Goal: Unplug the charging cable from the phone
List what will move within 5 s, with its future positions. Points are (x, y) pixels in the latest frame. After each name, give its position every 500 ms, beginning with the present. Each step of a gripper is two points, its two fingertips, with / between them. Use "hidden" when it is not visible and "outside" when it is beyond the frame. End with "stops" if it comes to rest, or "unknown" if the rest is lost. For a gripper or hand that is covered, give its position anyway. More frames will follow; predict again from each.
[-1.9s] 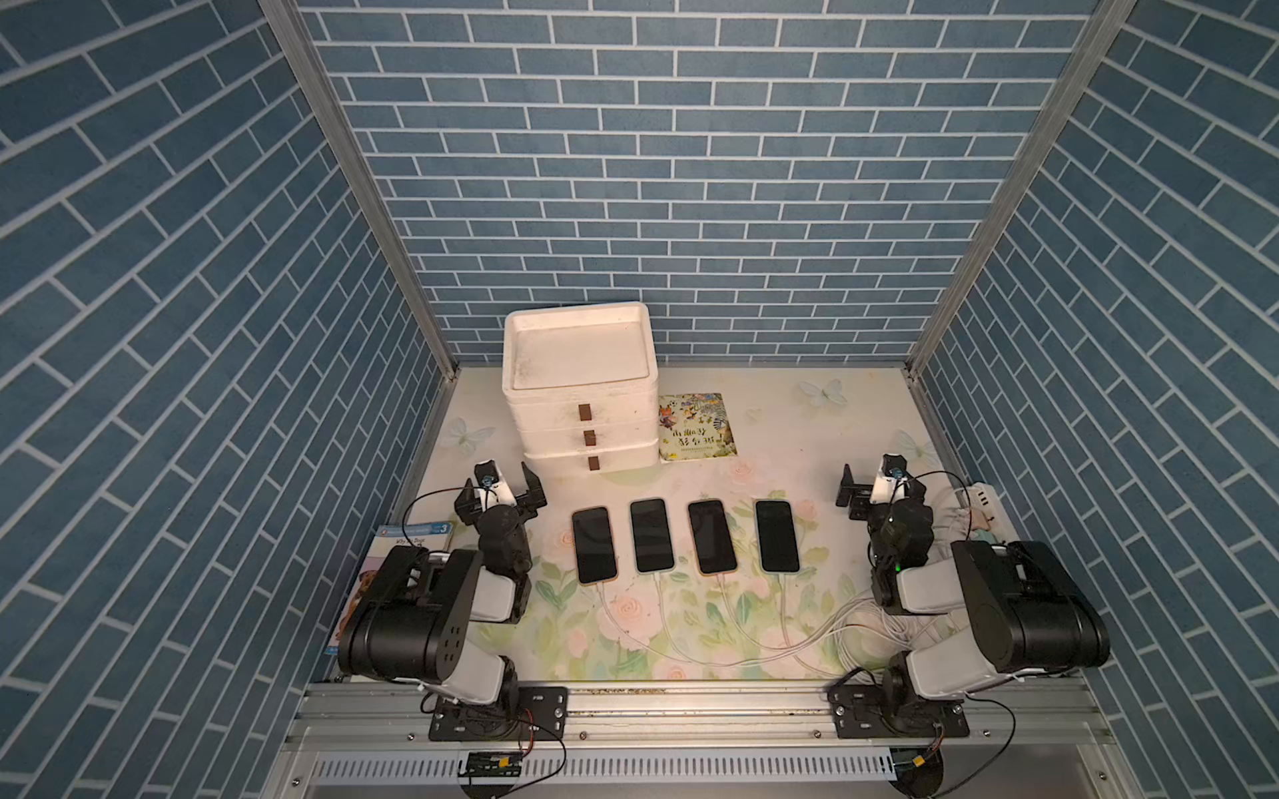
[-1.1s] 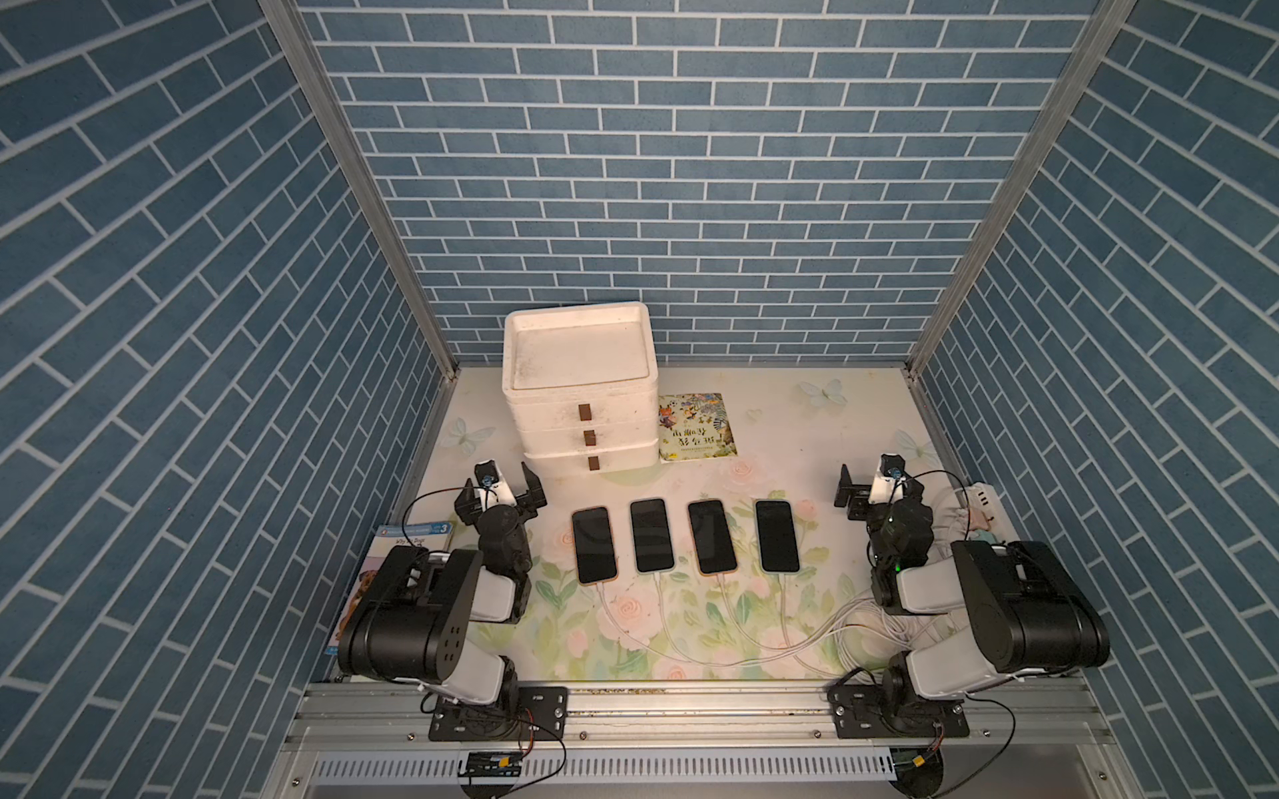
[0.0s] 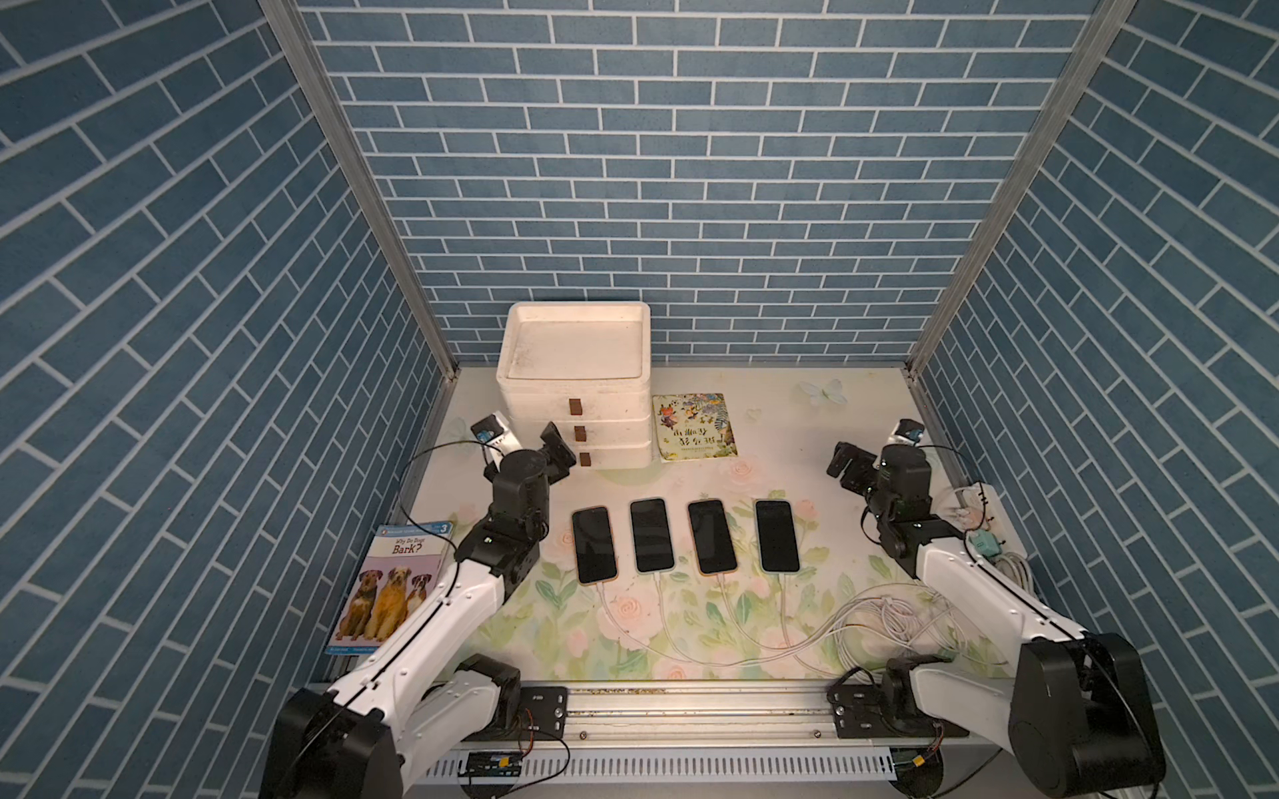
black smartphone: (777, 535) (777, 535) (777, 535) (777, 535) (777, 535) (777, 535) (780, 531) (783, 515) stops
robot's left gripper: (512, 446)/(552, 425) (578, 537)/(622, 525) (631, 546)/(682, 542) (635, 548)/(686, 543) (637, 552)/(686, 547) (652, 551)/(697, 548) (686, 554)/(709, 557) (723, 568)/(749, 579) (753, 578)/(777, 593) (778, 585)/(794, 596) (785, 594)/(789, 597)
robot's right gripper: (839, 444)/(884, 464) (786, 476)/(835, 487) (770, 514)/(819, 521) (762, 531)/(809, 536) (749, 531)/(796, 533) (754, 540)/(796, 541) (759, 536)/(798, 538) (762, 514)/(801, 518) stops

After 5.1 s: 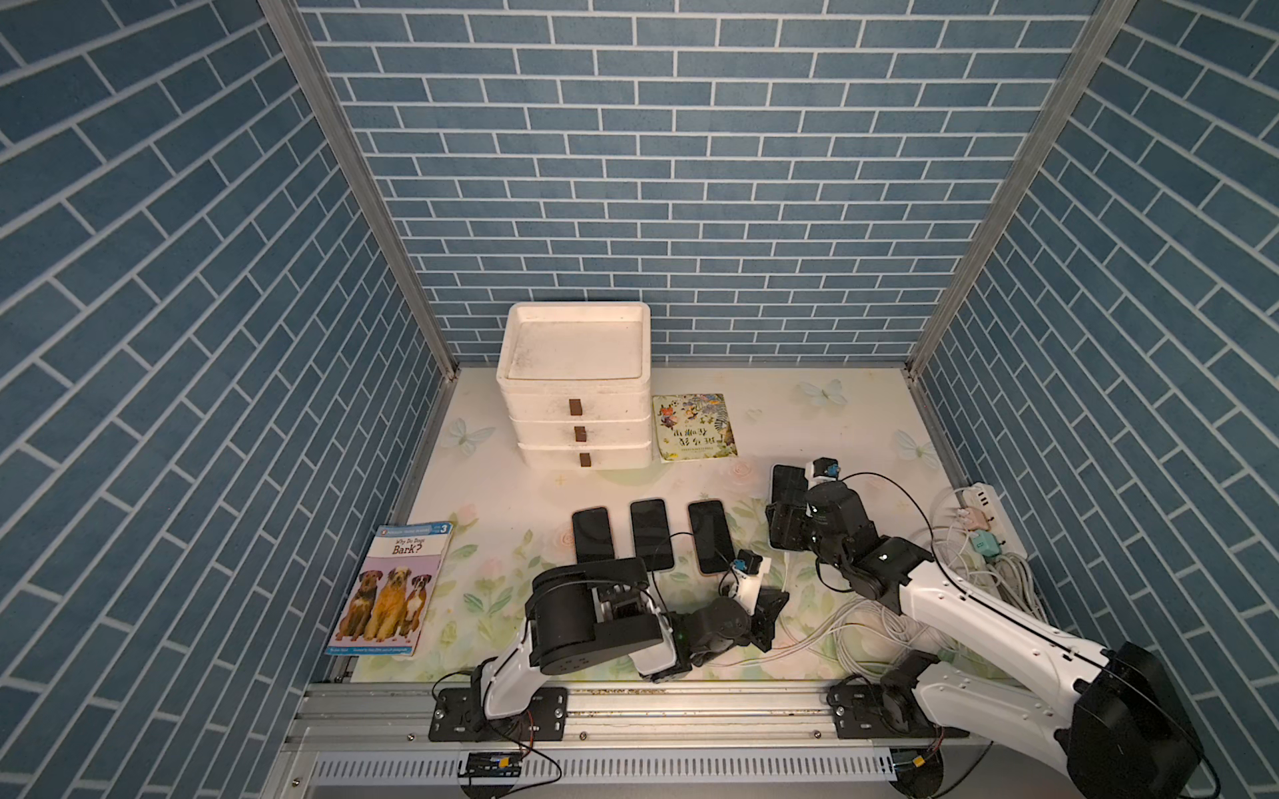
black smartphone: (787, 507) (797, 481) (805, 510) (790, 538) stops
robot's left gripper: (785, 595)/(788, 597) (778, 592)/(786, 598) (727, 533)/(764, 548) (676, 521)/(732, 528) (664, 519)/(716, 517) (693, 518)/(742, 518) (688, 524)/(737, 525) (686, 523)/(733, 526) (691, 524)/(730, 525) (691, 523)/(729, 520) (708, 516)/(711, 516)
robot's right gripper: (768, 508)/(805, 514) (774, 471)/(812, 479) (786, 518)/(825, 524) (771, 543)/(809, 544) (770, 512)/(820, 513) (802, 489)/(852, 500) (771, 516)/(813, 518) (750, 545)/(789, 537) (752, 549)/(789, 539) (740, 578)/(774, 562) (734, 597)/(766, 582)

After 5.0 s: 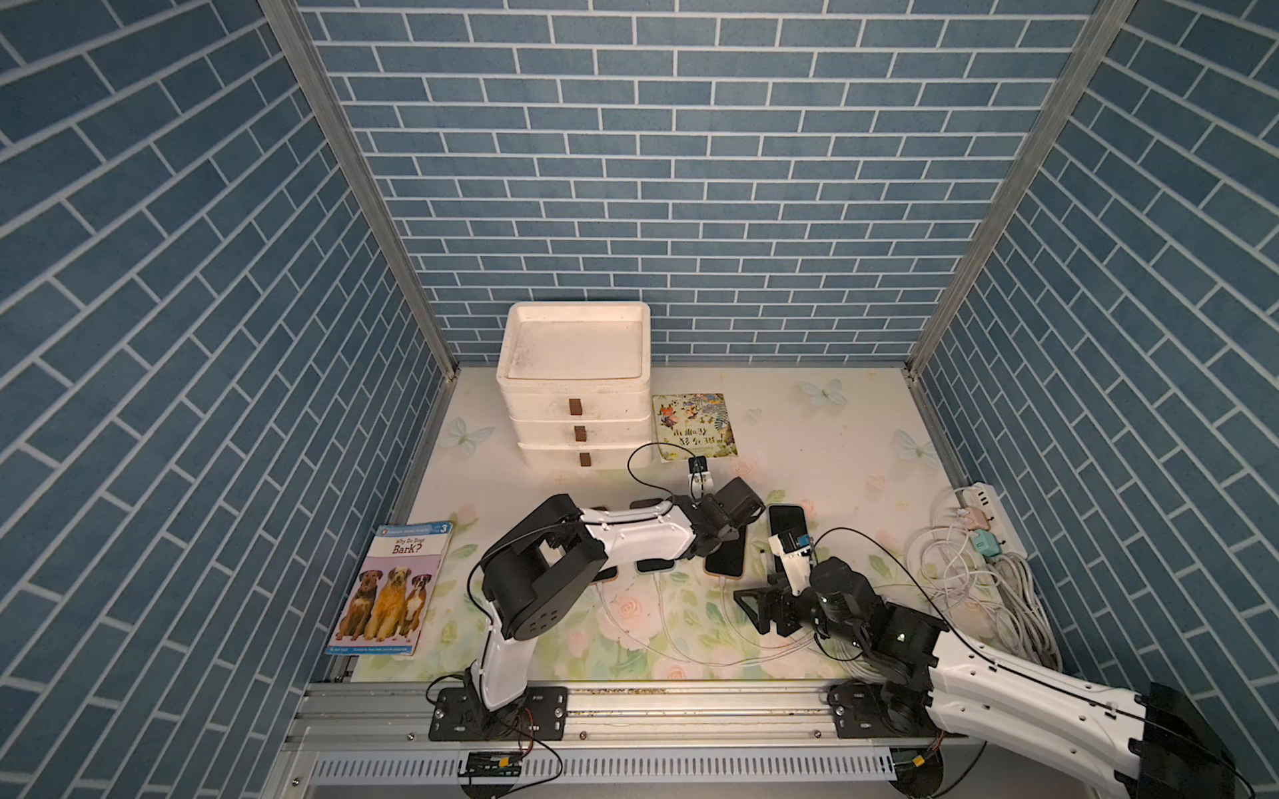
black smartphone: (727, 539) (727, 539) (727, 539) (727, 539) (725, 536) (714, 522) stops
robot's left gripper: (706, 516)/(713, 515) (698, 522)/(747, 522) (700, 533)/(748, 541) (709, 534)/(747, 541) (702, 533)/(741, 538) (686, 522)/(726, 517) (696, 517)/(736, 509) stops
robot's right gripper: (735, 596)/(767, 581) (756, 583)/(792, 576) (768, 566)/(805, 564) (770, 563)/(806, 561) (765, 569)/(801, 566) (743, 584)/(775, 572) (728, 609)/(760, 592) (730, 603)/(748, 595) stops

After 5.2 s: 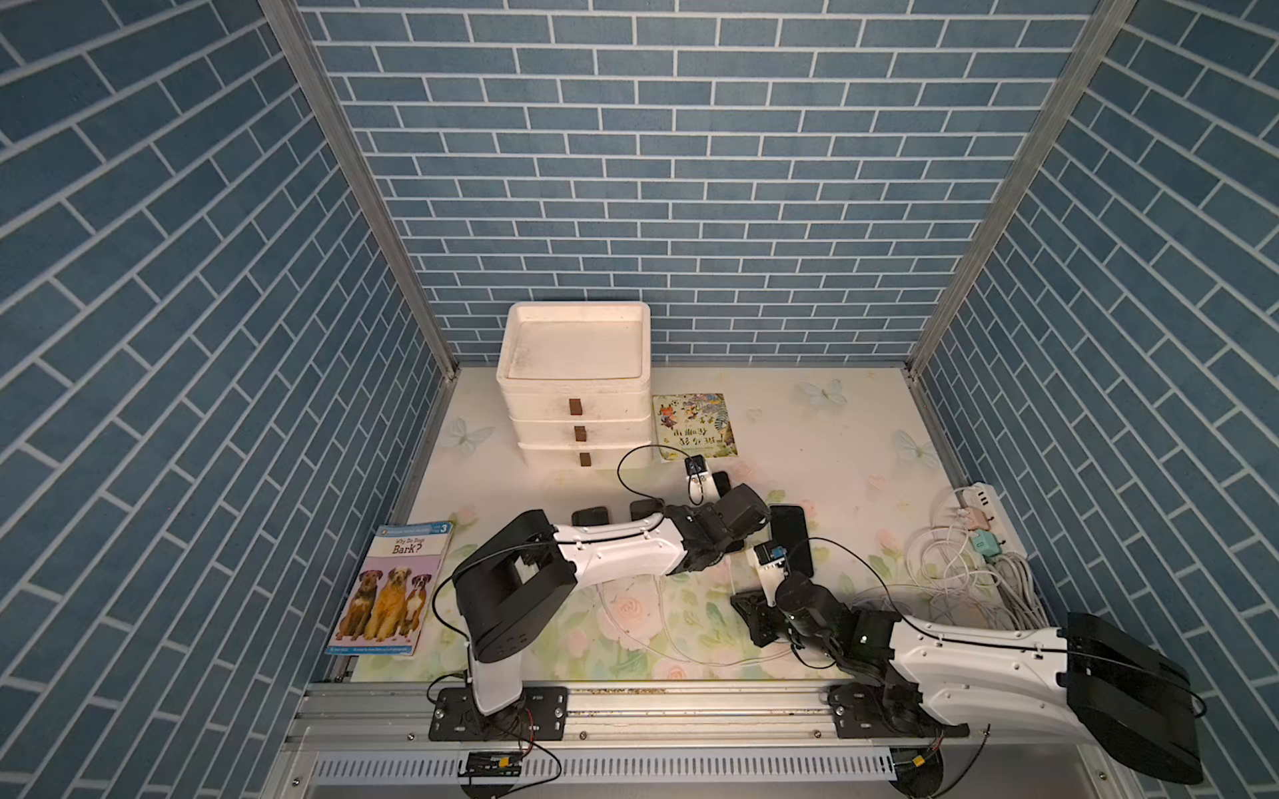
robot's left gripper: (699, 514)/(739, 505) (697, 507)/(737, 497) (696, 490)/(735, 477) (686, 504)/(725, 494) (687, 518)/(726, 512) (702, 512)/(740, 511) (696, 529)/(735, 530) (695, 535)/(744, 533) (675, 487)/(728, 480) (635, 519)/(685, 516) (629, 531)/(676, 528)
robot's right gripper: (732, 600)/(737, 598) (734, 597)/(736, 596) (737, 603)/(740, 602) (733, 616)/(743, 612) (743, 588)/(778, 585) (747, 582)/(781, 580) (748, 562)/(782, 560) (748, 560)/(783, 558) (757, 537)/(803, 538) (756, 530)/(801, 531) (745, 536)/(788, 535)

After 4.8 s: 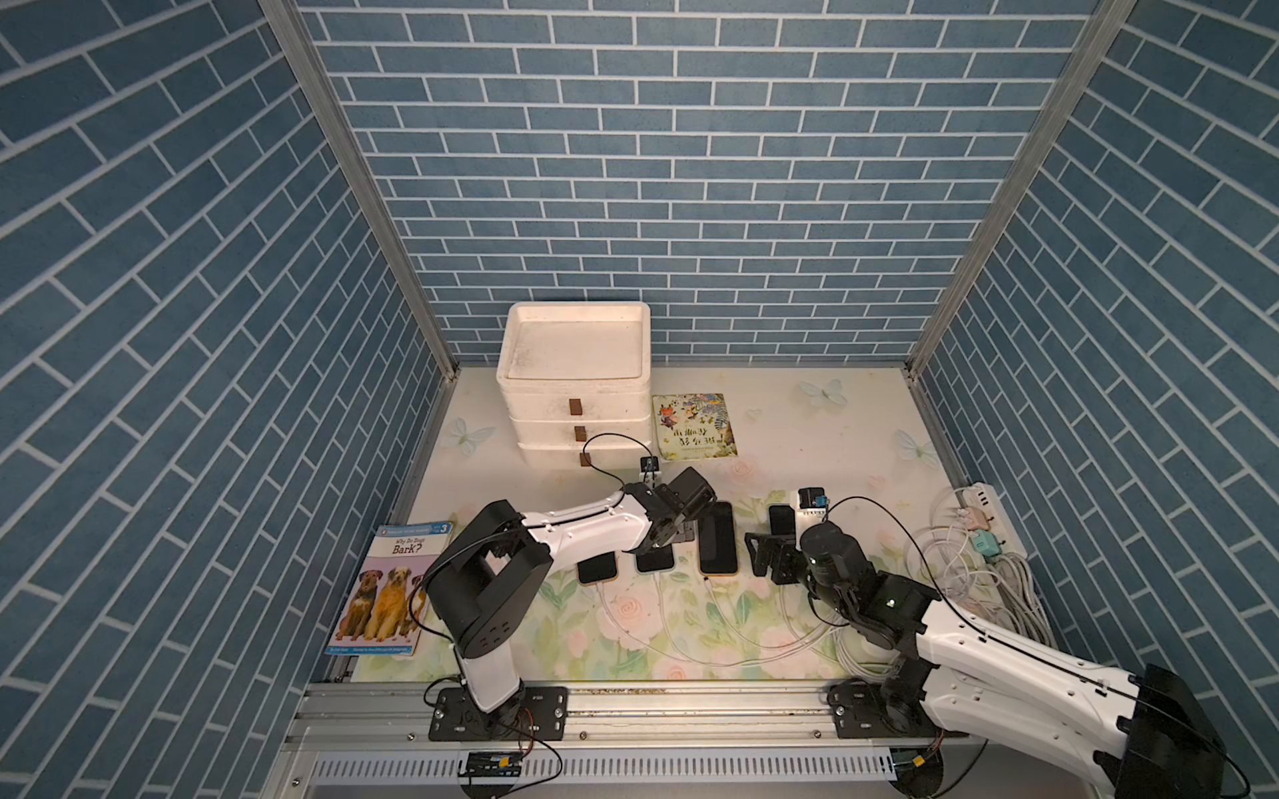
robot's right gripper: (747, 536)/(790, 535) (742, 536)/(783, 534) (743, 538)/(783, 536) (744, 540)/(784, 537) (746, 538)/(786, 535) (730, 557)/(772, 549) (725, 563)/(773, 552) (712, 576)/(742, 565) (705, 586)/(729, 573) (697, 600)/(717, 588) (680, 598)/(693, 589)

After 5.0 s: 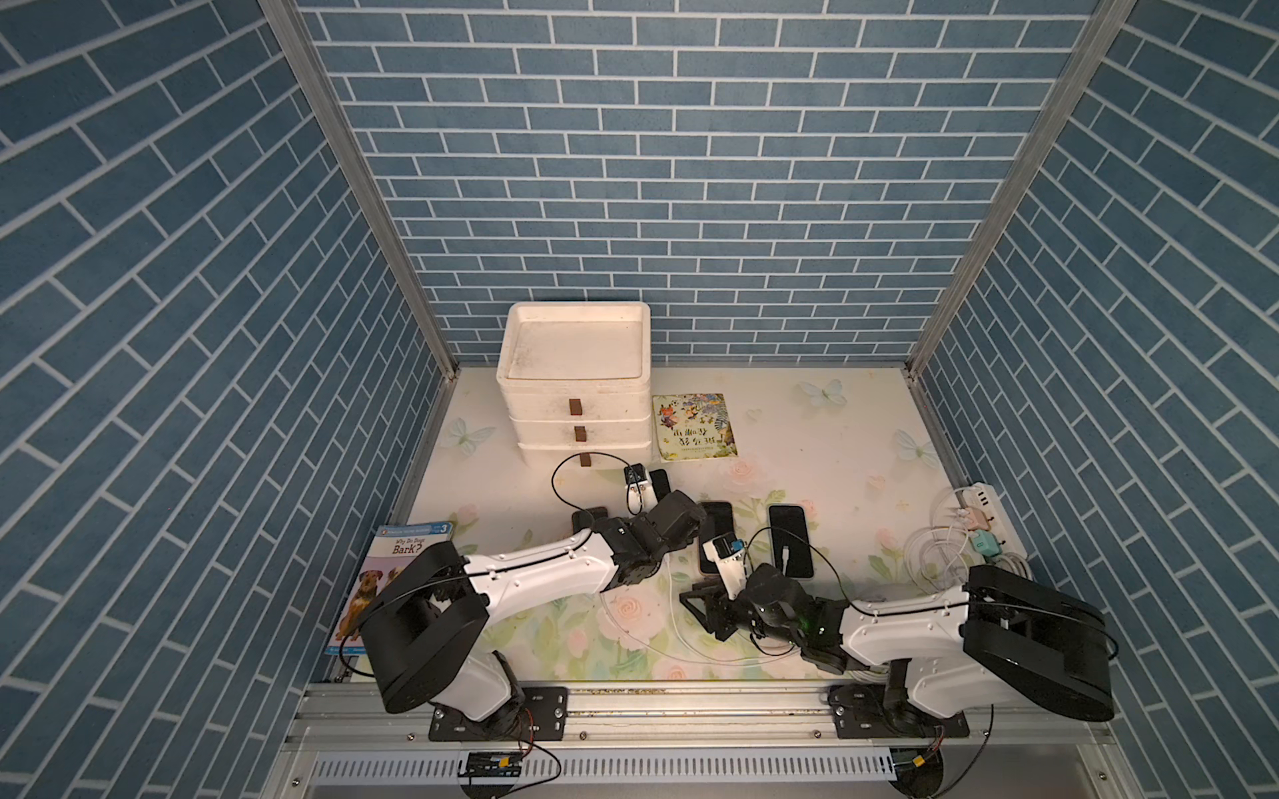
robot's right gripper: (680, 598)/(693, 589) (671, 593)/(680, 586) (669, 595)/(676, 589) (666, 593)/(673, 587) (666, 594)/(673, 588) (665, 590)/(670, 586) (667, 591)/(669, 588) (668, 592)/(670, 590) (670, 596)/(672, 595) (668, 610)/(682, 598) (660, 619)/(677, 604)

